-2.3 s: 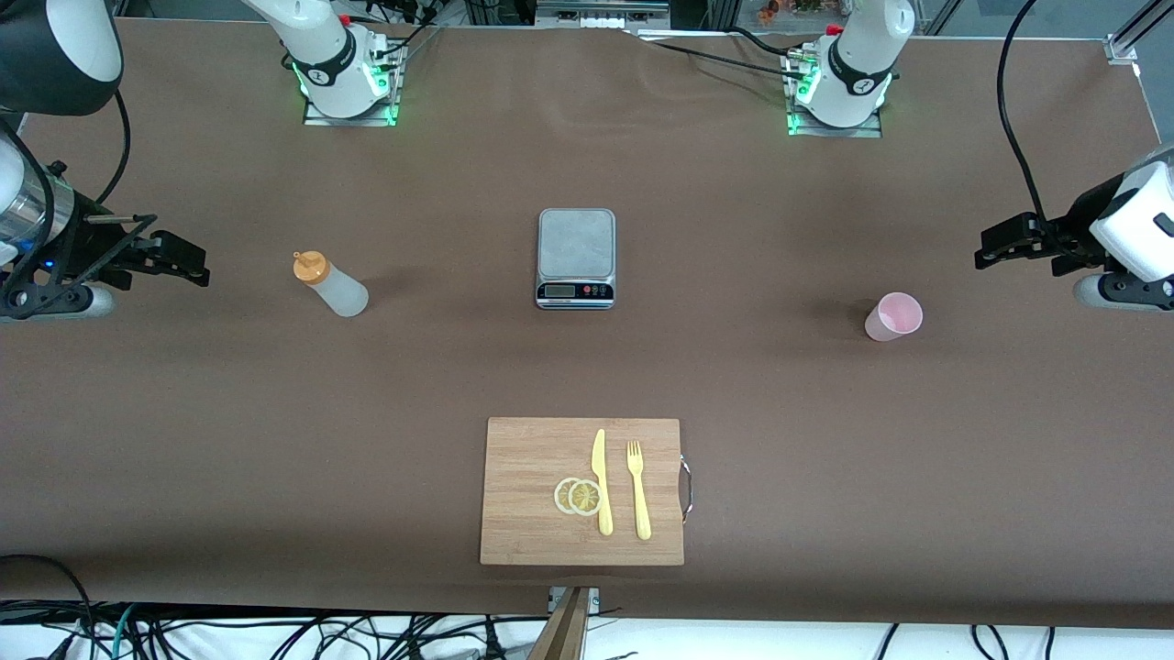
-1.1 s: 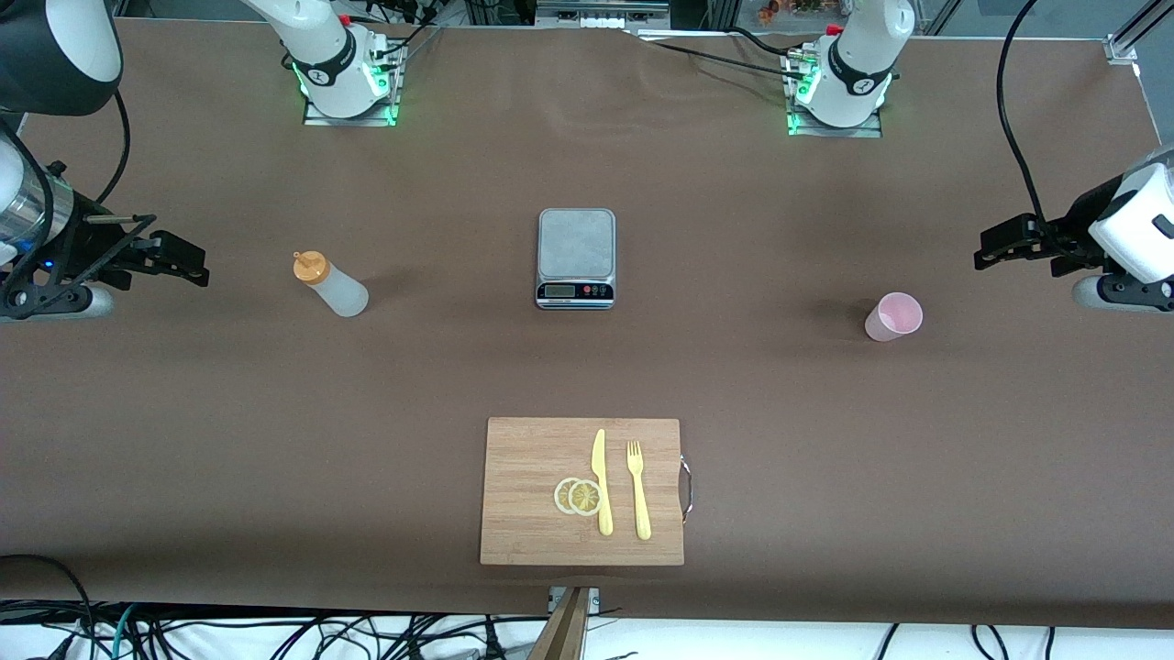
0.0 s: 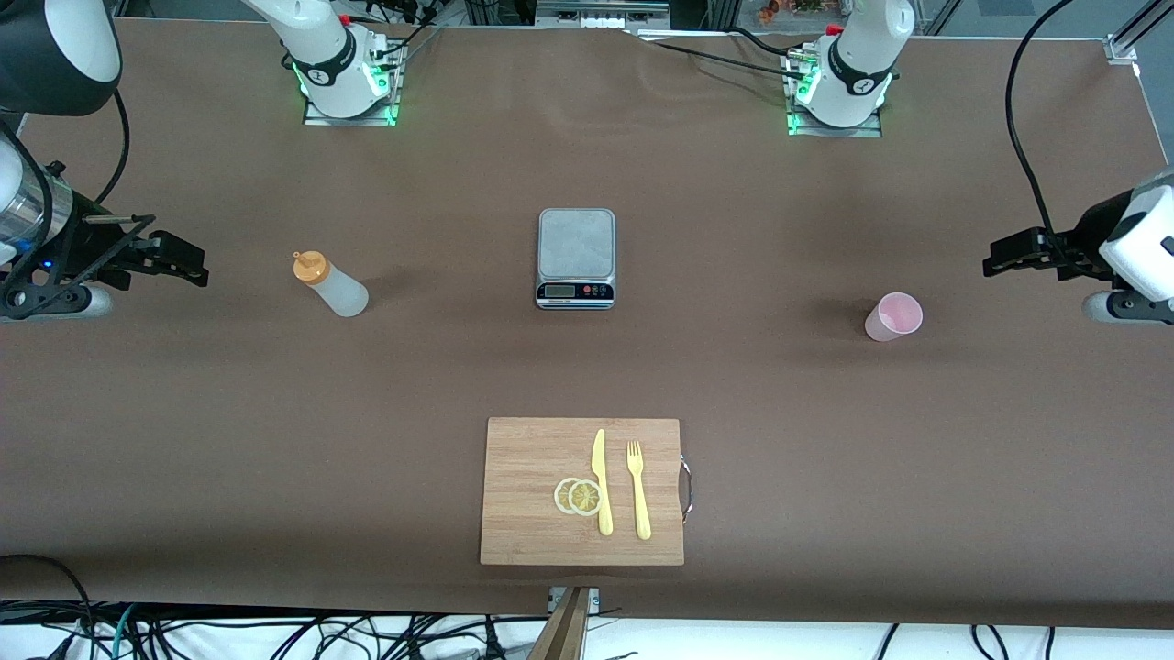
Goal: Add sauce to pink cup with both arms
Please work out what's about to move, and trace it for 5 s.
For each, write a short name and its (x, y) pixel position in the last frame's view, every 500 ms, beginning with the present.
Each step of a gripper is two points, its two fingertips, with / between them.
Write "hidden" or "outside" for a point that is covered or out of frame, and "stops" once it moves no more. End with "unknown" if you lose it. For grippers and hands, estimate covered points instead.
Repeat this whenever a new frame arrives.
pink cup: (893, 317) (893, 317) (893, 317) (893, 317) (893, 317) (893, 317) (893, 319) (846, 322) (727, 292) (641, 261) (582, 236)
robot's left gripper: (988, 269)/(1055, 272) (979, 291)/(1041, 294) (939, 315)/(993, 319) (919, 315)/(968, 318) (906, 314)/(952, 316) (906, 313)/(938, 315) (918, 315)/(919, 315) (877, 321)/(878, 321) (747, 290)/(749, 290) (652, 244)/(654, 244) (597, 227)/(598, 227)

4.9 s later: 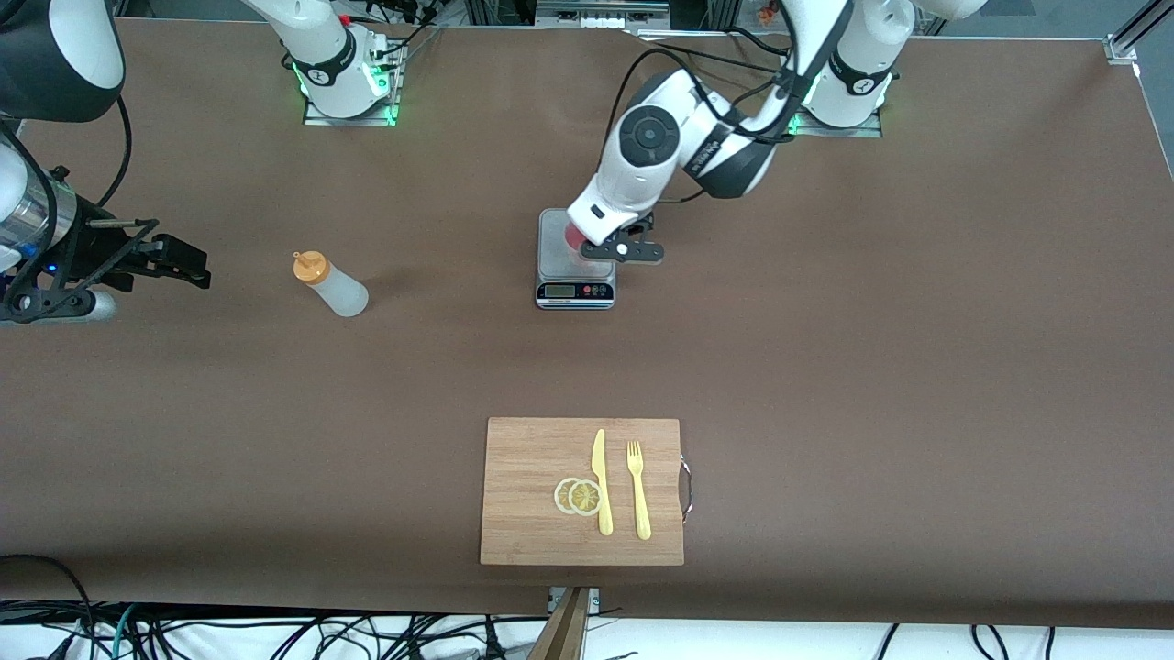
robot's left gripper: (605, 232)/(606, 232) (589, 219)/(591, 219) (574, 225)/(602, 227) (610, 248)/(666, 249) (759, 286)/(821, 286) (947, 284)/(1012, 286) (968, 270)/(1033, 271) stops
robot's right gripper: (132, 286)/(203, 283) (132, 286)/(203, 283) (135, 286)/(206, 283) (142, 280)/(213, 276) (137, 277)/(202, 254) (192, 280)/(216, 229) (231, 268)/(227, 211) (267, 292)/(258, 240) (300, 312)/(295, 266) (330, 299)/(322, 255) (355, 288)/(348, 265)

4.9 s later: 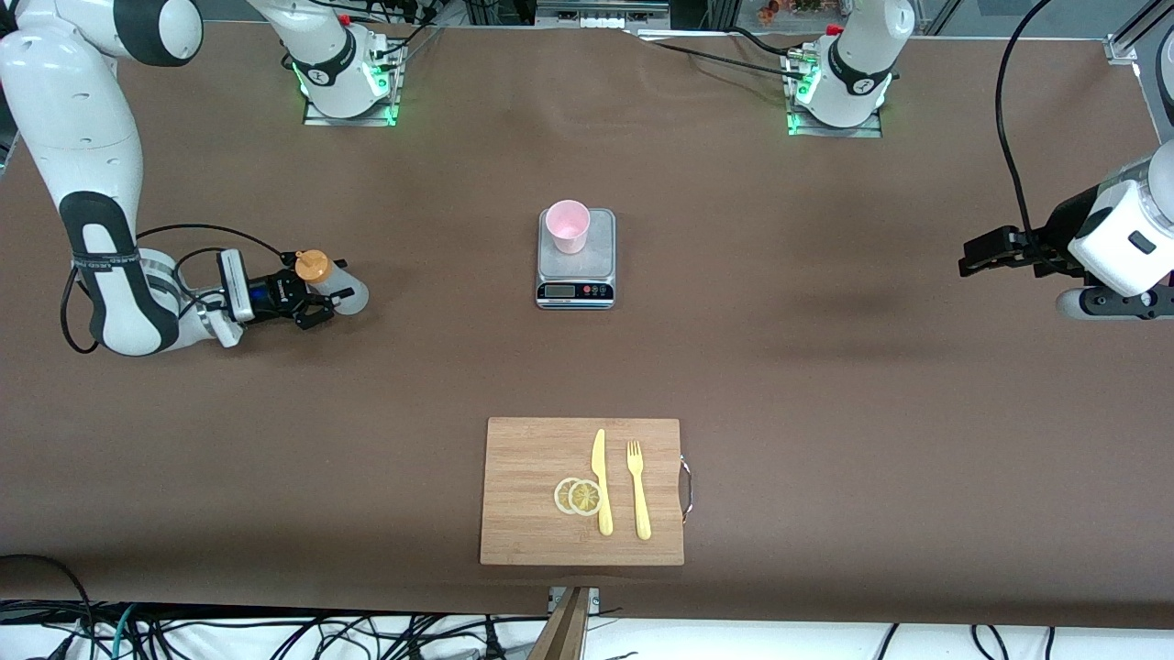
sauce bottle with orange cap: (332, 286) (354, 289) (383, 289) (441, 268) (472, 238) (484, 229) (487, 226) (492, 220) stops
robot's right gripper: (353, 289)/(346, 261) (381, 286)/(374, 267) (416, 292)/(410, 275) (469, 272)/(464, 257) (479, 254)/(475, 240) (502, 239)/(499, 226) stops

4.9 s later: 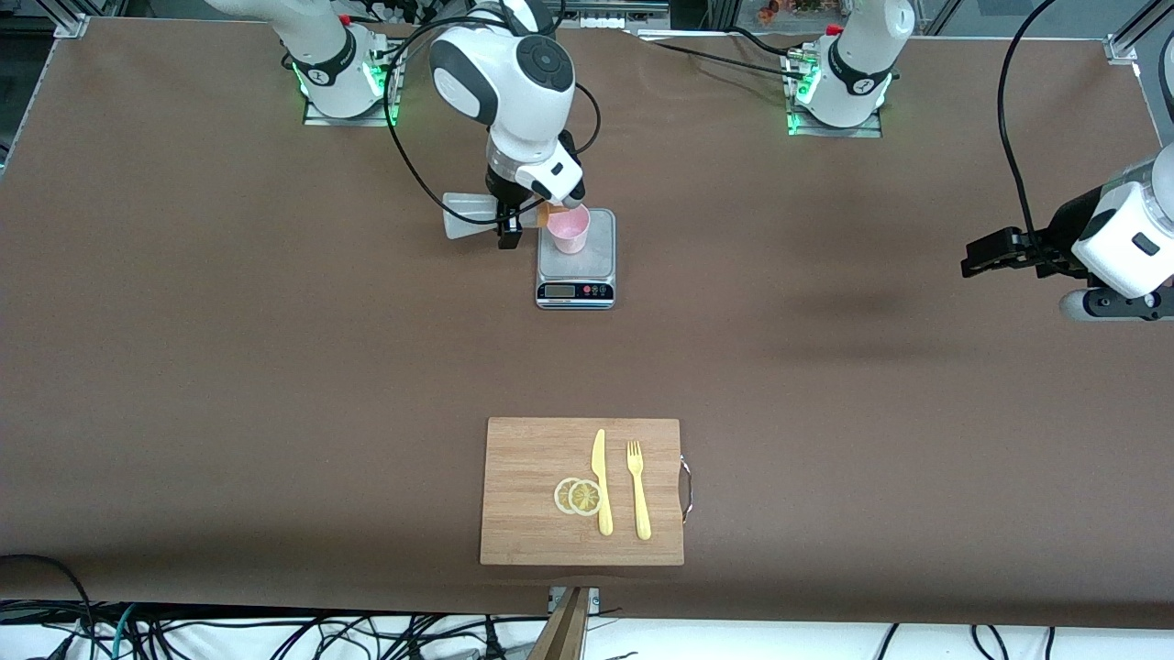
sauce bottle with orange cap: (495, 214) (489, 213) (480, 218) (431, 230) (381, 241) (341, 255) (344, 282) (349, 295) stops
robot's right gripper: (498, 235)/(496, 223) (499, 228)/(497, 215) (497, 230)/(496, 216) (455, 235)/(454, 220) (384, 232)/(380, 217) (371, 251)/(366, 238) (372, 279)/(367, 267) (378, 290)/(374, 279) (364, 306)/(352, 272) (310, 328)/(297, 281) (250, 331)/(241, 276)

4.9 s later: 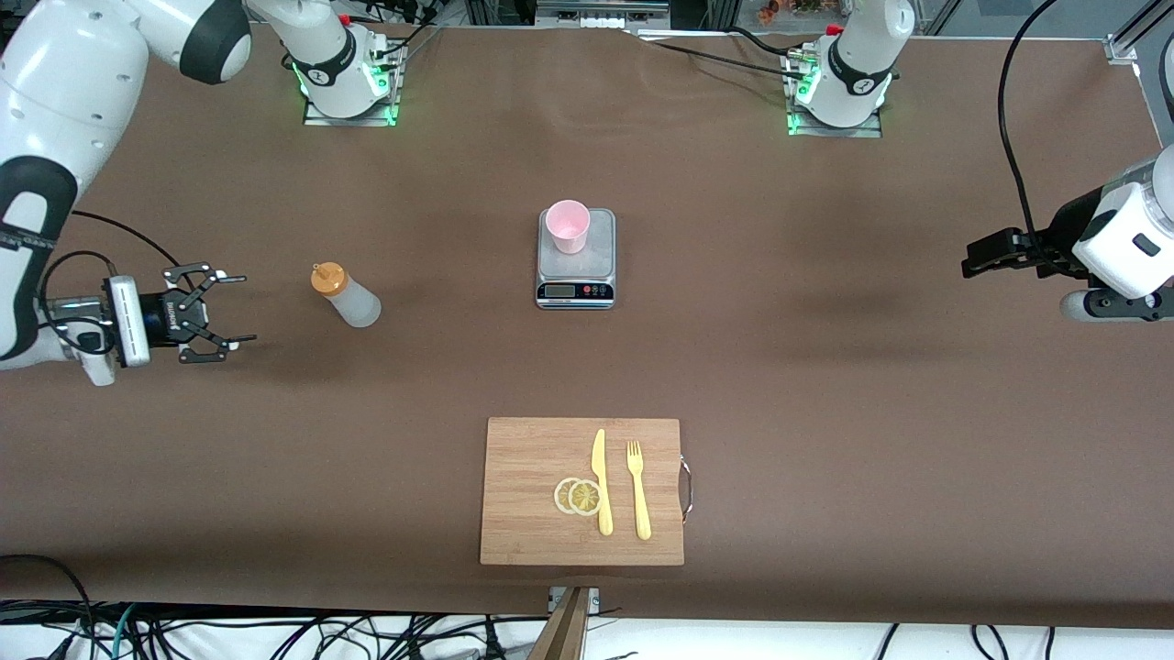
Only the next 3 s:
robot's right gripper: (257, 333)/(248, 280) (238, 297)/(227, 240) (195, 279)/(201, 229) (181, 274)/(224, 236) (168, 256)/(231, 238) (164, 247)/(229, 243) (136, 236)/(205, 233)

